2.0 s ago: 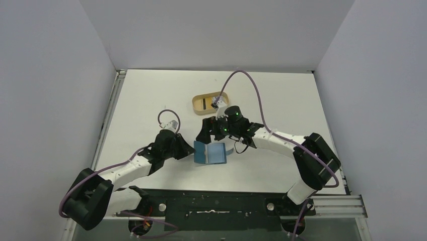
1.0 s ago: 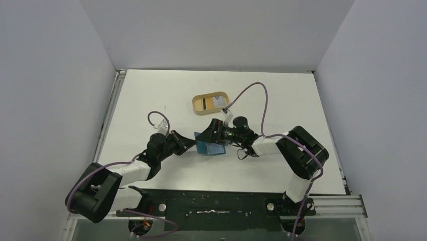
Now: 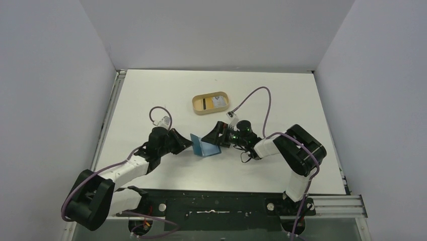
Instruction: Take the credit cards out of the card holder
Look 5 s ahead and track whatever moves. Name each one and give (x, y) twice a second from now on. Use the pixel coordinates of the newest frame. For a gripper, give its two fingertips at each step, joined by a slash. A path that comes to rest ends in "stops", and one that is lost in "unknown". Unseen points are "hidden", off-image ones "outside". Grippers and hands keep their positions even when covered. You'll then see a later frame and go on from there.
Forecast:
robot's left gripper: (193, 142)/(193, 142) (191, 152)/(191, 152) (192, 151)/(193, 150) (194, 151)/(194, 151) (195, 150)/(195, 150) (197, 149)/(197, 149) (196, 150)/(196, 150) stops
robot's right gripper: (201, 140)/(211, 142) (200, 140)/(209, 142) (198, 141)/(208, 142) (198, 141)/(207, 143) (196, 142)/(206, 142) (193, 138)/(207, 133) (193, 145)/(206, 143) (191, 148)/(204, 145) stops

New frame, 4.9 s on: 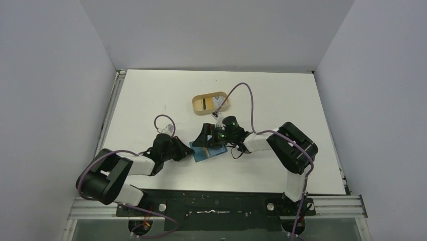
blue card holder: (208, 148) (209, 151) (208, 155) (208, 159) (208, 162) (207, 162) (207, 162) (207, 162) (206, 161) (206, 159) (207, 157)
robot's right gripper: (192, 146)/(202, 146) (192, 152)/(203, 150) (189, 163)/(199, 162) (190, 163)/(201, 164) (192, 163)/(204, 164) (191, 161)/(204, 165) (190, 157)/(203, 164) (189, 153)/(201, 162) (190, 153)/(201, 161) (193, 153)/(197, 156) (197, 154)/(199, 155)

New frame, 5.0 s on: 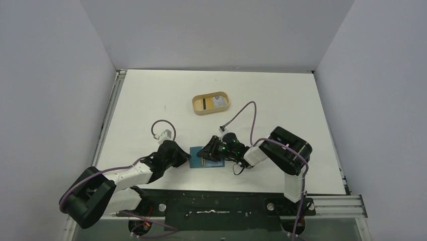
gold credit card with black stripe: (198, 157) (198, 158) (198, 158) (198, 158) (198, 158) (199, 158) (205, 157) (211, 138) (210, 104) stops
robot's right gripper: (197, 154)/(199, 155) (204, 153)/(205, 154) (199, 151)/(203, 153) (201, 155)/(203, 156) (200, 156)/(202, 156) (202, 157)/(202, 157) (211, 155)/(211, 155) (219, 142)/(219, 142) (210, 99)/(210, 99) (207, 95)/(207, 95) (208, 100)/(208, 100)

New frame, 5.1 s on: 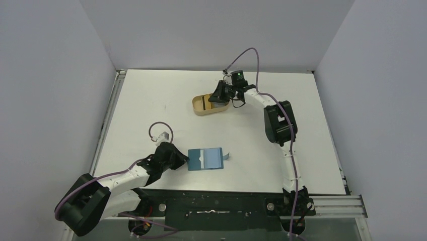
blue card holder: (206, 159) (205, 159) (198, 162) (196, 163) (196, 163) (195, 163) (194, 163) (194, 162) stops
robot's left gripper: (188, 159)/(188, 159) (187, 159)/(187, 159) (180, 161)/(180, 161) (179, 160)/(179, 160) (178, 161)/(178, 161) (178, 161)/(178, 161) (177, 161)/(177, 161) (180, 153)/(180, 153) (194, 154)/(196, 154) (200, 155)/(206, 153) (198, 161)/(203, 158)
robot's right gripper: (208, 100)/(208, 100) (206, 98)/(209, 99) (218, 94)/(224, 94) (219, 147)/(226, 146) (215, 158)/(222, 157) (214, 158)/(218, 157) (216, 159)/(216, 159) stops

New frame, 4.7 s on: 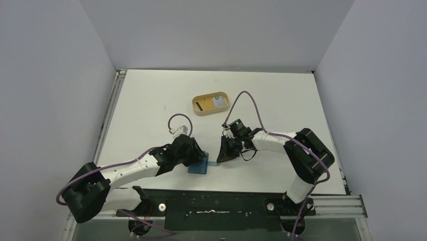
robot's left gripper: (200, 159)/(205, 156) (197, 161)/(202, 158) (192, 159)/(196, 155) (189, 158)/(192, 153) (182, 151)/(188, 144) (184, 164)/(187, 161) (188, 162)/(188, 162) (190, 161)/(190, 161) stops
robot's right gripper: (218, 162)/(218, 162) (212, 159)/(212, 159) (199, 159)/(199, 159) (196, 160)/(196, 160) (195, 159)/(195, 159) (196, 159)/(196, 159) (197, 157)/(197, 157) stops

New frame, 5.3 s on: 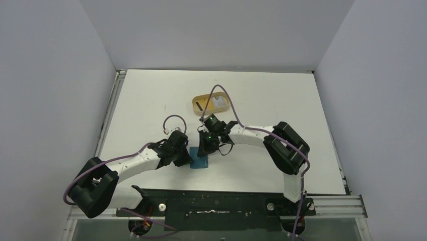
robot's right gripper: (198, 156)/(198, 156) (198, 156)/(198, 156) (197, 155)/(197, 155) (195, 154)/(198, 154) (204, 154)/(208, 154) (203, 147)/(207, 147) (203, 150)/(205, 150) (205, 158)/(207, 157) stops

